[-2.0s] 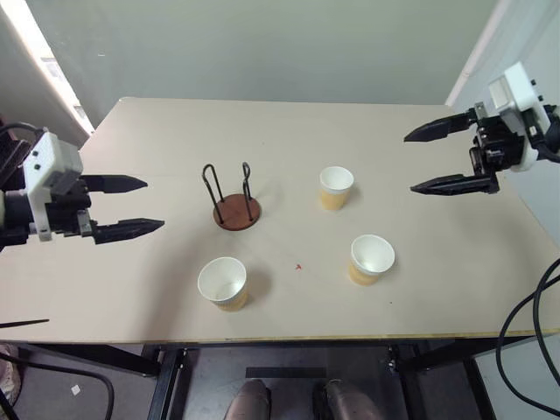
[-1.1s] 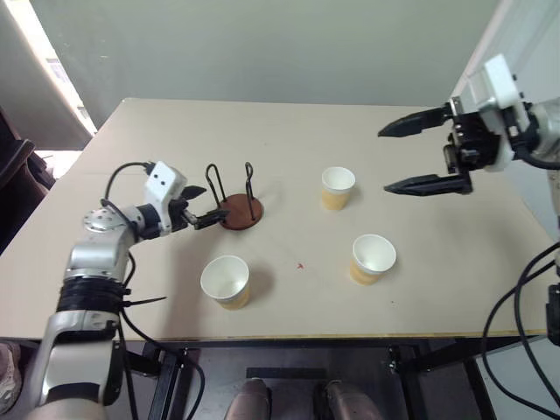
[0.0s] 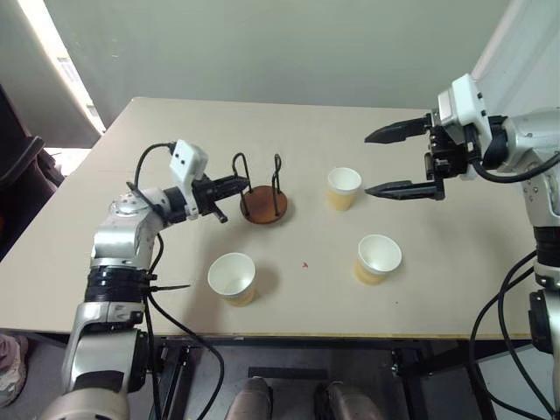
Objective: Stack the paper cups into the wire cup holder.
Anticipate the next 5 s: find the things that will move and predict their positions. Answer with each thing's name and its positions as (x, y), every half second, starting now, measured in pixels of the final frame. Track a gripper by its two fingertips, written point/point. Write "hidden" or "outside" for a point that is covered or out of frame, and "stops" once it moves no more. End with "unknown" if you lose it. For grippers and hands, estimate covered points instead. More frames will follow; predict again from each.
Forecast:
wire cup holder with wooden base: (262, 192) (311, 223) (314, 251) (315, 259) (314, 262) (312, 265) (306, 266) stops
tan paper cup: (378, 259) (378, 259) (378, 259) (378, 259) (378, 259) (378, 262) (372, 262) (372, 262) (357, 236) (338, 205) (316, 212)
tan paper cup: (233, 279) (233, 279) (236, 279) (238, 280) (237, 283) (234, 286) (225, 289) stops
left gripper: (248, 179)/(249, 183) (304, 207)/(306, 209) (310, 234)/(311, 238) (300, 238)/(319, 261) (284, 238)/(312, 269) (254, 200)/(276, 236) (196, 197)/(210, 245) (198, 219)/(206, 272) (200, 218)/(209, 269) (201, 217)/(210, 267) (202, 215)/(211, 265)
right gripper: (364, 141)/(364, 191) (367, 150)/(368, 199) (367, 162)/(371, 210) (366, 188)/(377, 237) (363, 195)/(375, 241) (375, 216)/(389, 259) (378, 250)/(394, 295) (367, 265)/(378, 291) (362, 242)/(364, 259) (353, 209)/(349, 225) (334, 193)/(330, 213)

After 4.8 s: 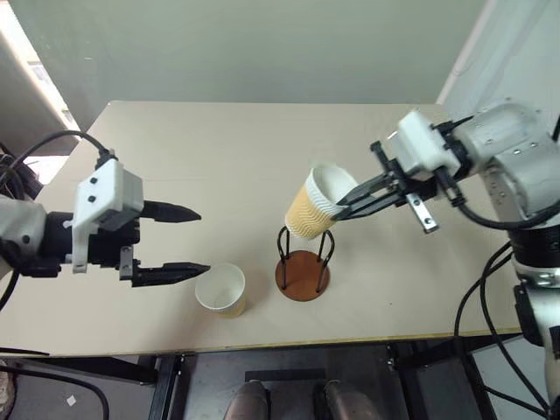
tan paper cup: (319, 200) (312, 229) (304, 258) (303, 259) (302, 259) (298, 259) stops
tan paper cup: hidden hidden (331, 188) (328, 188) (329, 188) (320, 197) (310, 206) (303, 220) (296, 235) (296, 237) (297, 248)
left gripper: (202, 217)/(211, 267) (201, 213)/(212, 262) (200, 208)/(213, 257) (212, 176)/(235, 217) (212, 178)/(237, 218) (213, 193)/(231, 238) (218, 209)/(228, 257) (213, 210)/(224, 258) (208, 210)/(220, 258) (212, 211)/(224, 259) (210, 218)/(220, 265)
right gripper: (336, 204)/(331, 219) (331, 176)/(329, 204) (326, 148)/(326, 189) (327, 179)/(324, 212) (324, 191)/(322, 203) (327, 196)/(320, 210) (326, 200)/(314, 221) (318, 204)/(324, 238) (310, 208)/(334, 255) (298, 210)/(319, 254) (314, 188)/(337, 236)

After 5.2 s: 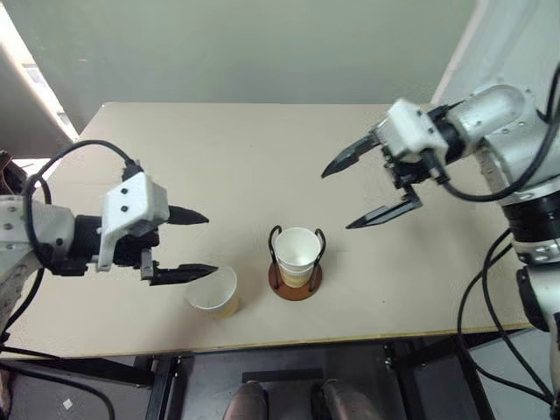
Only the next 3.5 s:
wire cup holder with wooden base: (294, 266) (294, 266) (294, 266) (298, 266) (304, 267) stops
tan paper cup: (297, 260) (297, 260) (297, 260) (301, 261) (306, 262) stops
tan paper cup: (297, 253) (297, 253) (297, 253) (301, 254) (307, 255) stops
tan paper cup: (213, 291) (213, 291) (210, 291) (251, 255) (290, 229) (295, 235) (312, 246) (312, 246)
left gripper: (209, 220)/(219, 268) (214, 248)/(216, 289) (223, 265)/(226, 278) (266, 228)/(269, 239) (304, 204)/(307, 214) (313, 217)/(311, 226) (326, 163)/(319, 207) (200, 207)/(206, 248)
right gripper: (321, 177)/(346, 228) (321, 174)/(335, 230) (319, 173)/(331, 228) (354, 170)/(368, 227) (388, 172)/(401, 230) (390, 178)/(402, 236) (374, 179)/(385, 234) (395, 180)/(405, 220)

